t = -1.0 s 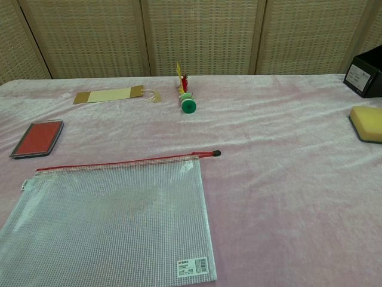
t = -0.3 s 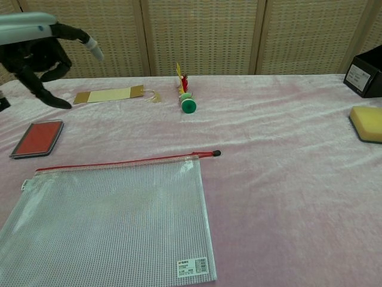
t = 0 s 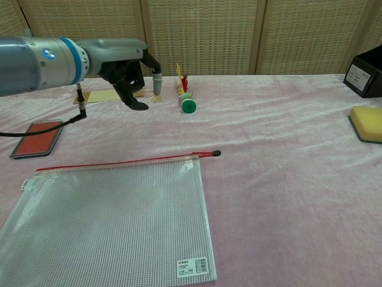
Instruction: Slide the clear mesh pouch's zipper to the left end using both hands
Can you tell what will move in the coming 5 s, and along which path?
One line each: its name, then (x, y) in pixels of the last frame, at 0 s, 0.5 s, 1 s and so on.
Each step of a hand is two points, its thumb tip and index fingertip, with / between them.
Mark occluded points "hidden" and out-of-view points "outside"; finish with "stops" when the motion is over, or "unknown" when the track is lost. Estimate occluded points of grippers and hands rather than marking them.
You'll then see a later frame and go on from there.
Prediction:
clear mesh pouch with red zipper: (107, 226) (107, 226) (107, 226) (107, 226) (107, 225) (107, 225) (110, 219) (117, 209) (139, 198) (155, 191) (165, 187)
left robot hand: (147, 108)/(157, 94) (190, 138)/(196, 128) (205, 149)/(209, 142) (207, 156)/(210, 150) (204, 157)/(209, 153) (204, 153)/(208, 149) (198, 123)/(203, 119) (196, 93)/(200, 89) (214, 73)/(217, 70) (227, 67)/(230, 63) (235, 62)/(238, 58)
right robot hand: outside outside outside outside outside outside outside outside (318, 132)/(291, 103) (281, 128)/(261, 107) (242, 130)/(235, 115)

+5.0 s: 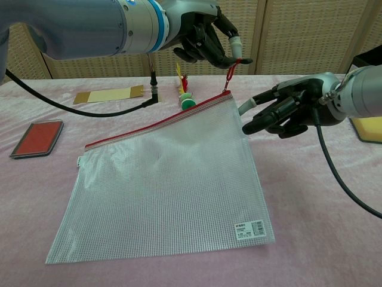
clear mesh pouch with red zipper: (165, 187) (167, 186) (168, 185) (177, 170) (188, 163) (202, 153) (217, 131) (232, 103) (232, 99) (221, 139) (218, 147)
left robot hand: (235, 62)/(238, 58) (237, 62)/(240, 59) (231, 64)/(234, 60) (204, 70)/(208, 66) (187, 77)/(190, 72) (173, 85)/(176, 81) (151, 89)/(154, 85) (114, 88)/(117, 84) (92, 84)/(96, 75) (90, 84)/(96, 48) outside
right robot hand: (244, 130)/(235, 115) (224, 123)/(227, 111) (227, 117)/(229, 111) (229, 92)/(231, 89) (230, 76)/(233, 75) (236, 62)/(239, 62) (248, 39)/(252, 40) (274, 14)/(278, 15) (293, 13)/(298, 8) (312, 48)/(317, 14) outside

